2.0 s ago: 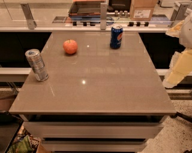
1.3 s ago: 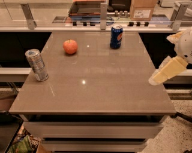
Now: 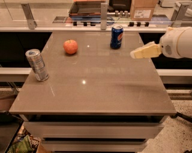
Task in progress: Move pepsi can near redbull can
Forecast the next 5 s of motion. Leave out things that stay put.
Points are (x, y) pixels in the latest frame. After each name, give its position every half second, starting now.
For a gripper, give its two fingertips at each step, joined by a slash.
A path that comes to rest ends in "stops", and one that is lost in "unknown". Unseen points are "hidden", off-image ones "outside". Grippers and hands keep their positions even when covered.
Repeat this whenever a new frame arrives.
blue Pepsi can: (116, 37) (116, 37) (116, 37) (116, 37) (116, 37) (116, 37) (116, 37) (116, 37) (115, 37) (114, 37) (112, 38)
white gripper with yellow fingers: (131, 55)/(152, 44) (129, 47)/(147, 37) (126, 40)/(143, 30) (125, 40)/(141, 30) (122, 39)/(136, 30) (117, 38)/(130, 30) (113, 40)/(125, 32) (109, 42)/(120, 33) (107, 42)/(116, 33) (106, 40)/(113, 33) (106, 38)/(110, 32)

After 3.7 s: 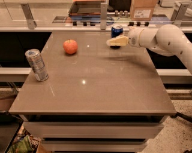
blue Pepsi can: (116, 37) (115, 37) (113, 37) (112, 38) (110, 38) (108, 37) (106, 37) (100, 40) (93, 43) (84, 47) (77, 51)
white gripper with yellow fingers: (107, 43)/(118, 33) (107, 41)/(115, 33) (106, 39)/(112, 32) (106, 38)/(109, 33) (105, 38)/(108, 33) (102, 38)/(105, 33) (100, 38)/(103, 33) (94, 40)/(97, 35) (87, 44)/(89, 38) (78, 48)/(81, 42) (70, 53)/(73, 46)

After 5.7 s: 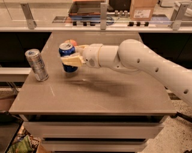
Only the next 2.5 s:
blue Pepsi can: (68, 58) (64, 61) (61, 63) (59, 65) stops
white gripper with yellow fingers: (61, 59)/(65, 51) (57, 63)/(61, 55) (53, 66)/(57, 57) (52, 68)/(56, 59) (51, 69)/(55, 60) (50, 69)/(54, 59)

